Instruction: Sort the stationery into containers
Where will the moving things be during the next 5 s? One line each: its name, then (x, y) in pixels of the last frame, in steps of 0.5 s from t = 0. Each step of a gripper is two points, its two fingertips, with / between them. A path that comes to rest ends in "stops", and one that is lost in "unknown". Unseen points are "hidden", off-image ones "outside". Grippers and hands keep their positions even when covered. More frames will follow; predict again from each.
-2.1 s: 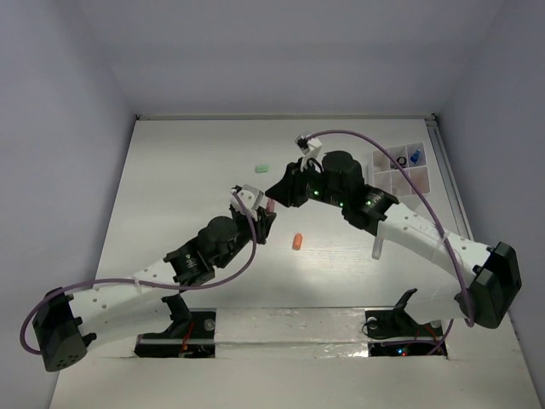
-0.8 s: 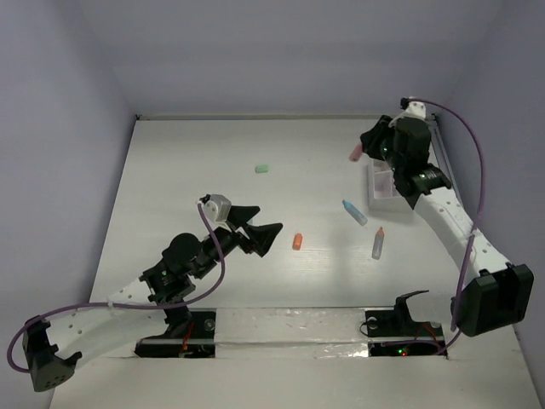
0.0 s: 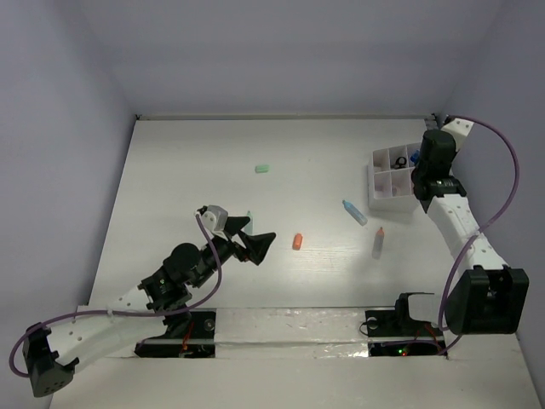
blue highlighter: (355, 212) (355, 212) (355, 212) (355, 212) (355, 212) (355, 212) (349, 209) (319, 202) (277, 203) (270, 203) (262, 201)
robot's left gripper: (250, 218)/(275, 233) (249, 217)/(274, 232) (248, 217)/(274, 231) (248, 218)/(274, 231) (245, 217)/(271, 229) (245, 218)/(271, 230) (246, 219)/(272, 231) (261, 225)/(282, 236) (263, 218)/(277, 221) (264, 216)/(277, 218) (269, 213)/(271, 213)
robot's right gripper: (435, 153)/(441, 156) (427, 158)/(433, 160) (417, 160)/(436, 167) (349, 170)/(356, 169) (332, 211)/(349, 207) (340, 211)/(358, 207) (344, 211)/(348, 210) (314, 198)/(319, 197) (273, 202)/(277, 201) (264, 201)/(269, 200) (260, 203)/(264, 202)

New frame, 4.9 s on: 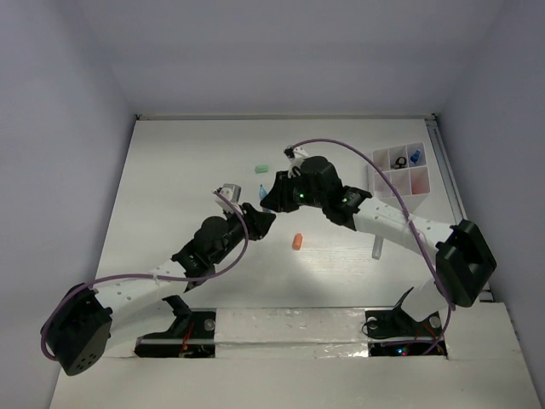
blue highlighter: (265, 202) (253, 198) (215, 182) (196, 182) (195, 183) (195, 184) (193, 184) (191, 183) (189, 181) (206, 183) (228, 190)
robot's left gripper: (269, 213)/(274, 214) (257, 208)/(259, 209) (224, 195)/(227, 195) (202, 194)/(205, 194) (202, 197)/(206, 197) (202, 197)/(206, 197) (202, 196)/(205, 196) (201, 195)/(205, 196) (196, 193)/(199, 193) (213, 196)/(217, 197) (238, 206)/(241, 207)
robot's right gripper: (260, 204)/(264, 203) (257, 204)/(268, 200) (251, 230)/(252, 229) (213, 275)/(224, 266) (204, 264)/(218, 256) (204, 254)/(221, 245) (202, 245)/(219, 235) (205, 238)/(219, 229) (210, 237)/(214, 233) (234, 224)/(239, 221) (246, 165)/(251, 163)

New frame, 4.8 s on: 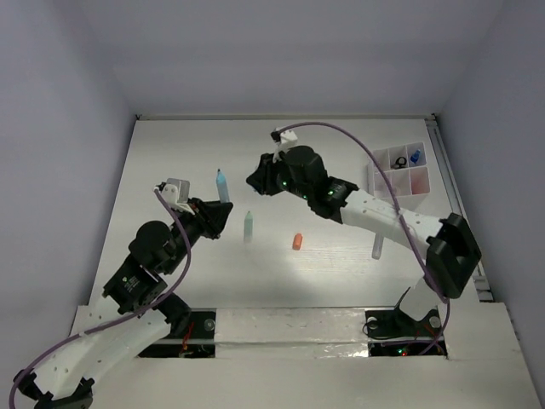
blue highlighter: (222, 188) (235, 191) (248, 194) (245, 189) (244, 183) (245, 184) (248, 196) (253, 198) (302, 185) (353, 172) hidden
blue highlighter cap: hidden hidden (242, 165) (241, 166) (240, 164) (241, 167) (249, 181) (255, 183) hidden hidden hidden
robot's left gripper: (228, 202)/(231, 202) (245, 209)/(248, 210) (249, 208)/(252, 209) (246, 202)/(249, 203) (246, 196)/(249, 197) (246, 195)/(249, 196) (247, 209)/(250, 210) (251, 211)/(254, 212) (252, 190)/(270, 195) (258, 211)/(279, 220) (260, 212)/(279, 226)
robot's right gripper: (246, 180)/(251, 178) (242, 160)/(247, 158) (236, 158)/(241, 156) (234, 160)/(239, 158) (230, 161)/(236, 159) (233, 164)/(239, 162) (241, 182)/(246, 181) (248, 186)/(252, 185) (274, 178)/(279, 178) (359, 147)/(365, 149) (393, 141)/(399, 143)

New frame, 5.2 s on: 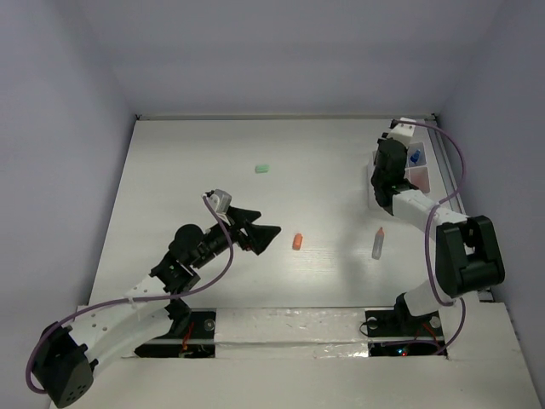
orange highlighter: (378, 244) (378, 244) (378, 244) (378, 244) (378, 244) (378, 242) (361, 235) (323, 222) (297, 214) (285, 212) (277, 206)
robot's left gripper: (260, 212)/(279, 226) (259, 212)/(278, 225) (258, 212)/(278, 225) (259, 212)/(278, 226) (260, 214)/(279, 230) (256, 213)/(276, 229) (260, 215)/(280, 231) (276, 224)/(294, 237) (285, 220)/(302, 228) (290, 218)/(293, 218) (281, 211)/(284, 212)
robot's right gripper: (391, 145)/(398, 147) (389, 153)/(395, 155) (382, 152)/(400, 157) (371, 196)/(388, 204) (369, 232)/(386, 241) (372, 238)/(382, 243) (356, 235)/(361, 237) (313, 218)/(319, 219) (289, 206)/(294, 207) (284, 211)/(289, 211) (293, 211)/(308, 210)

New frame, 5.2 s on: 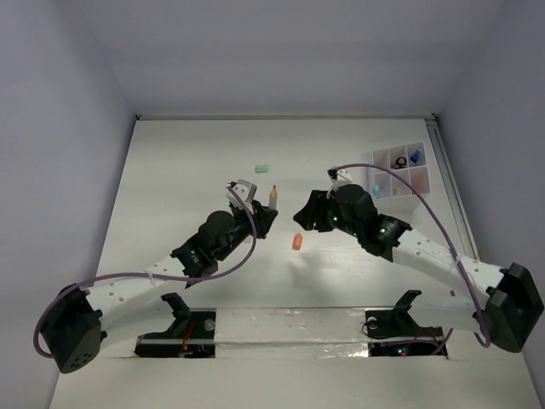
orange highlighter: (272, 203) (265, 204) (260, 205) (259, 205) (259, 206) (259, 206) (260, 206) (262, 208) (262, 208) (261, 207) (258, 206)
orange highlighter cap: (297, 241) hidden hidden hidden hidden hidden (295, 231) hidden (263, 176) hidden (258, 186)
robot's left gripper: (272, 208)/(275, 210) (257, 210)/(260, 210) (258, 211)/(261, 212) (259, 211)/(262, 212) (259, 211)/(262, 212) (259, 211)/(262, 212) (260, 211)/(263, 212) (263, 213)/(266, 214) (263, 213)/(266, 214) (260, 211)/(263, 212) (258, 211)/(262, 211)
robot's right gripper: (292, 218)/(304, 217) (270, 253)/(282, 251) (277, 246)/(290, 244) (289, 247)/(306, 245) (284, 233)/(303, 231) (287, 227)/(300, 225) (295, 223)/(301, 223) (276, 172)/(282, 172) (257, 169)/(263, 168) (257, 173)/(263, 173) (254, 178)/(259, 177)

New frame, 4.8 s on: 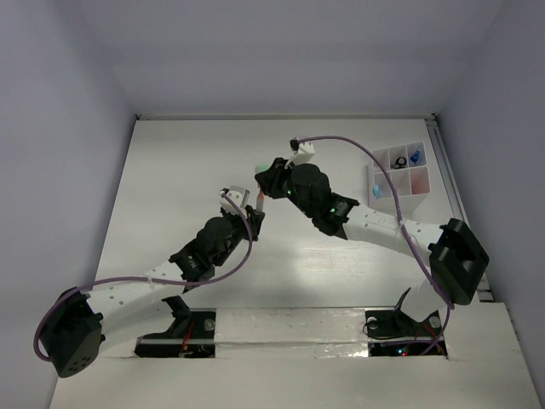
orange highlighter: (260, 206) (259, 207) (260, 209) (262, 211) (259, 212) (261, 212) (264, 213) (267, 213) hidden (301, 193) hidden
orange highlighter cap: (261, 183) (258, 190) (260, 194) (263, 198) (259, 198) (262, 200) (267, 201) (271, 203) (288, 190) (304, 179) hidden
robot's left gripper: (259, 211)/(262, 212) (256, 213)/(259, 214) (259, 214)/(262, 214) (262, 215)/(265, 216) (259, 214)/(262, 215) (261, 216)/(264, 217) (263, 216)/(267, 218) (265, 214)/(268, 216) (260, 222)/(263, 224) (267, 198)/(289, 211) (258, 215)/(282, 230)
robot's right gripper: (257, 174)/(262, 174) (253, 183)/(258, 183) (254, 186)/(258, 185) (259, 190)/(263, 189) (253, 192)/(258, 191) (257, 196)/(261, 195) (259, 199)/(264, 197) (265, 201)/(269, 200) (263, 207)/(267, 206) (303, 169)/(308, 169) (393, 143)/(400, 146)

